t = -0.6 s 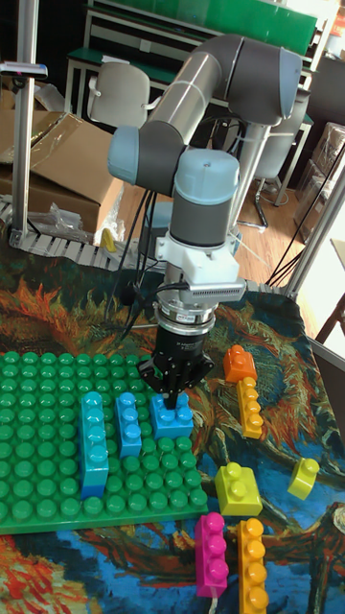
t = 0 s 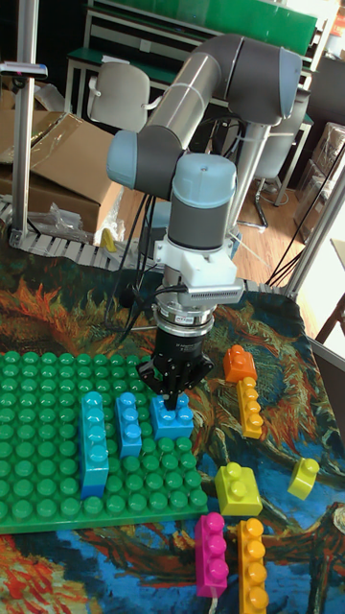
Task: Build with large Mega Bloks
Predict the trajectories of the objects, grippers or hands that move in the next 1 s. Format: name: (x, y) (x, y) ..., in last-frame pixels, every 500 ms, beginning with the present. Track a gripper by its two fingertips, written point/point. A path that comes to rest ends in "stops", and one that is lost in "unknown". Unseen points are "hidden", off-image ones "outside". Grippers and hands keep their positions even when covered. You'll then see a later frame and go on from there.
black robot gripper: (168, 410)/(173, 410) (166, 406)/(171, 406) (164, 402)/(169, 402)

